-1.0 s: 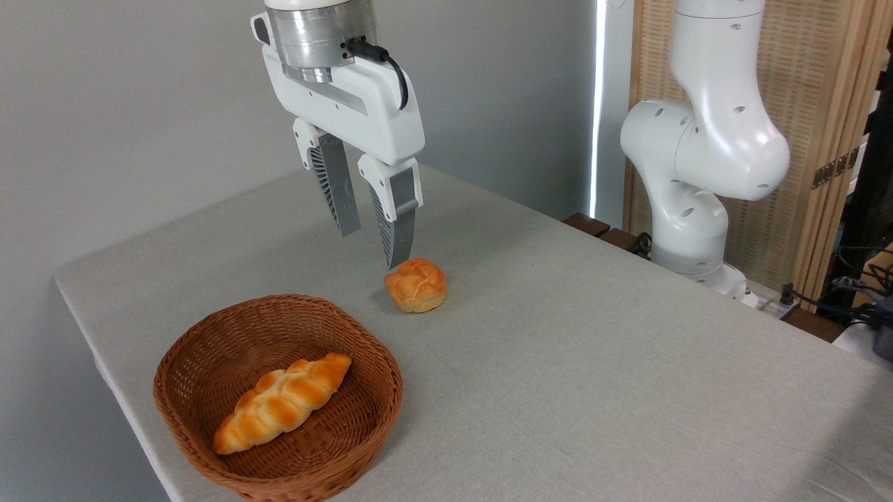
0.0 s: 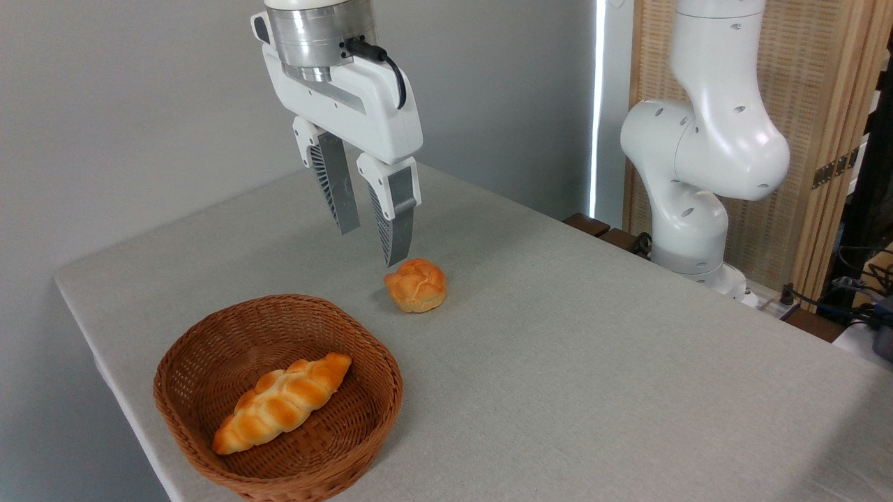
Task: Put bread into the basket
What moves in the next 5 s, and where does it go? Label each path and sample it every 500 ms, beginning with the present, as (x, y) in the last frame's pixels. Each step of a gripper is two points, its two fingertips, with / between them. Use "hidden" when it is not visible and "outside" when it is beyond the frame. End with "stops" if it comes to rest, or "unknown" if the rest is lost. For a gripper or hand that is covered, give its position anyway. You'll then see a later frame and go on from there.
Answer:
round bread roll: (416, 284) (416, 284) (416, 284) (416, 284) (416, 281) (416, 278) (417, 279) (393, 266) (326, 257) (284, 276) (248, 303)
robot gripper: (350, 231)/(396, 264) (366, 243)/(406, 274) (382, 254)/(416, 284) (398, 265)/(426, 294) (401, 272)/(427, 300) (405, 279)/(428, 305) (409, 283)/(423, 297) (384, 269)/(399, 283) (315, 261)/(332, 275) (273, 280)/(291, 297) (239, 307)/(257, 326)

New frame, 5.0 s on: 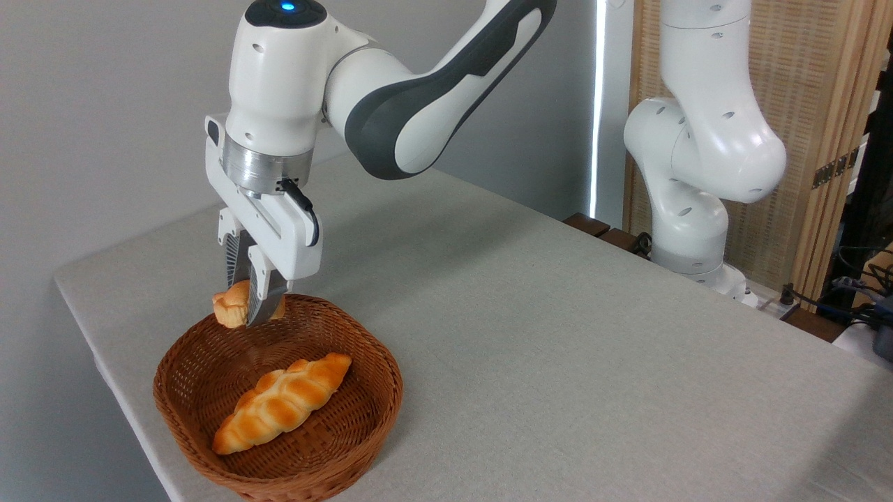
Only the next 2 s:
round bread roll: (248, 303) (247, 301) (239, 367) stops
robot gripper: (239, 307)/(257, 326) (236, 304)/(257, 328) (230, 291)/(261, 332) (304, 264)/(343, 300) (332, 262)/(383, 292)

